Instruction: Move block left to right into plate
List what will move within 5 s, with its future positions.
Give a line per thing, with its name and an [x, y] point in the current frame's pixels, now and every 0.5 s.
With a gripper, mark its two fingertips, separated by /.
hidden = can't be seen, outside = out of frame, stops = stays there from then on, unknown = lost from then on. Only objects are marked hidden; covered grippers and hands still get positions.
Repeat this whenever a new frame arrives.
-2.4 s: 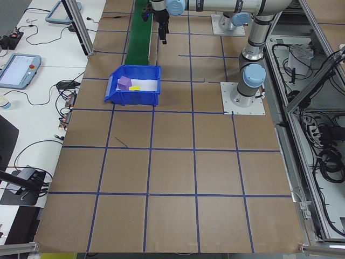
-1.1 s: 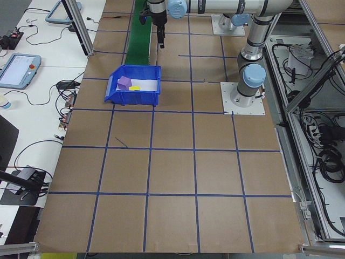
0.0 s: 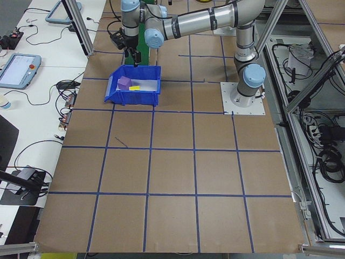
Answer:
purple block: [125, 84] [125, 84] [125, 84] [125, 84] [125, 77] [125, 67] [125, 57] [129, 55] [135, 54] [138, 54] hidden
black robot gripper: [136, 66]/[127, 58] [131, 75]/[122, 68] [129, 81]/[118, 76] [130, 84]/[119, 80] [130, 77]/[120, 74] [130, 66]/[121, 63] [129, 56]/[123, 52] [133, 54]/[128, 50] [137, 54]/[134, 49] [138, 54]/[137, 48] [140, 59]/[136, 52]

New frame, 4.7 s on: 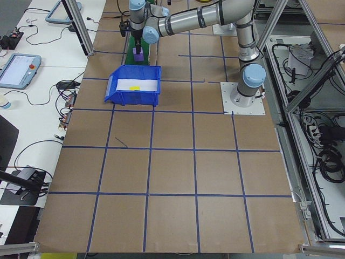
purple block: [139, 54] hidden hidden hidden hidden [140, 37] [141, 34] [141, 31] [141, 28] [142, 27] hidden
yellow block: [134, 91] [134, 91] [134, 91] [134, 91] [134, 91] [134, 91] [134, 91] [132, 89] [126, 76] [124, 61] [129, 59]
black robot gripper: [139, 54]/[138, 47] [142, 62]/[135, 56] [145, 70]/[132, 65] [144, 78]/[128, 75] [142, 83]/[126, 84] [143, 87]/[127, 89] [141, 89]/[127, 90] [137, 87]/[127, 88] [131, 72]/[123, 72] [129, 57]/[120, 56] [134, 56]/[126, 54]

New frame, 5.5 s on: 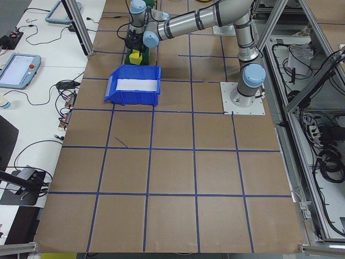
purple block: hidden hidden hidden [143, 12] [144, 10] [145, 8] [145, 6] [146, 5] [147, 3] [147, 1] [147, 0]
yellow block: [136, 58] [136, 55] [137, 52] [137, 49] [137, 45] [138, 42] [138, 39] [138, 36] [139, 34] [139, 31] [139, 29]
black robot gripper: [140, 55]/[132, 53] [145, 56]/[139, 52] [151, 56]/[146, 51] [156, 57]/[153, 50] [163, 59]/[162, 51] [165, 60]/[165, 52] [167, 61]/[166, 53] [167, 61]/[167, 53] [167, 60]/[167, 53] [164, 57]/[163, 50] [161, 55]/[160, 48]

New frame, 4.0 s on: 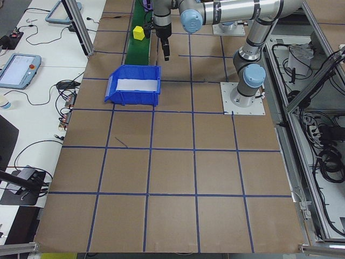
yellow block: [139, 33] [139, 31] [139, 29] [140, 25] [140, 22] [141, 20] [141, 17] [142, 14] [142, 12] [142, 10] [143, 8]
black robot gripper: [167, 60]/[167, 53] [164, 57]/[163, 50] stops

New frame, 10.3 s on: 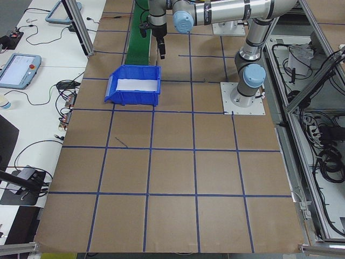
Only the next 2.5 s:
black robot gripper: [162, 59]/[162, 51] [161, 58]/[160, 50] [160, 51]/[160, 44] [160, 46]/[160, 38] [162, 44]/[161, 37] [163, 43]/[163, 35]

